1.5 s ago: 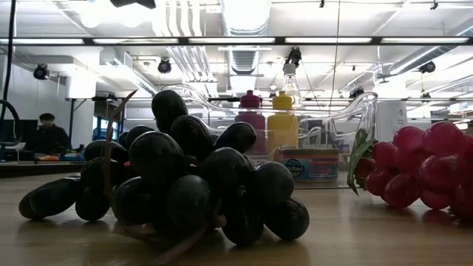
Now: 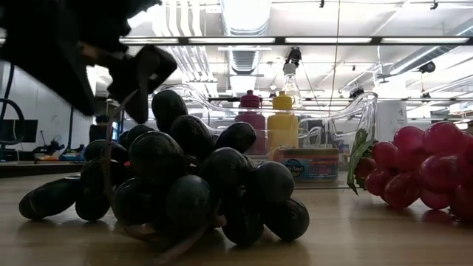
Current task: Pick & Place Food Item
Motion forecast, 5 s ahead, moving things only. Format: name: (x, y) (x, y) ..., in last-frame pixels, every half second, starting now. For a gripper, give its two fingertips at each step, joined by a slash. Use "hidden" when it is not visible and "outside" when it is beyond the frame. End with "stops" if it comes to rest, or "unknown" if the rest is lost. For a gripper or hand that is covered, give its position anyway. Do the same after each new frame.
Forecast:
red strawberry: (129, 168) hidden hidden hidden hidden hidden hidden hidden (95, 62) (120, 70) (154, 89)
clear plastic bin: (269, 144) (272, 144) (276, 144) (279, 144) (280, 144) (282, 144) (285, 144) stops
robot's left gripper: (142, 121)/(91, 111) (139, 131)/(74, 131) (153, 158)/(103, 170) (144, 174)/(117, 184) (134, 184)/(110, 194) (131, 195)/(109, 204) (118, 201)/(117, 201) (136, 166)/(135, 166) (126, 95)/(126, 95) (151, 56)/(151, 56) (167, 90)/(167, 90)

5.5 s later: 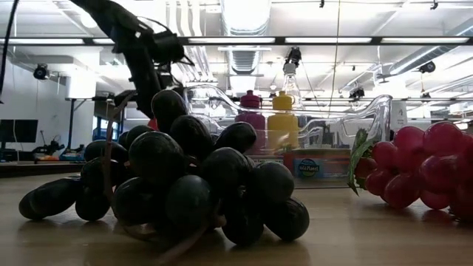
bunch of black grapes: (174, 179) (174, 179) (174, 179) (174, 179) (174, 179) (174, 179) (174, 179) (174, 179) (173, 179) (169, 178) (156, 126)
robot's left gripper: (163, 126)/(163, 126) (165, 138)/(167, 138) (161, 137)/(171, 137) (175, 93)/(184, 89) (183, 36)/(184, 27) (134, 35)/(124, 18) (135, 111)/(111, 100) (141, 140)/(117, 135) (143, 149)/(119, 144) (115, 147)/(113, 147) (129, 98)/(129, 97)

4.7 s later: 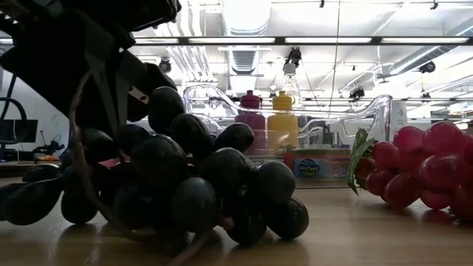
bunch of black grapes: (166, 178) (150, 91) (157, 26) (161, 16) (164, 55) (160, 90) (155, 125) (151, 160) stops
robot's left gripper: (114, 146)/(113, 146) (138, 44)/(138, 44) outside outside (159, 32)/(159, 32) (152, 96)/(152, 96) (157, 121)/(157, 121) (155, 121)/(163, 121) (167, 99)/(177, 95) (180, 50)/(183, 42) (183, 31)/(185, 22)

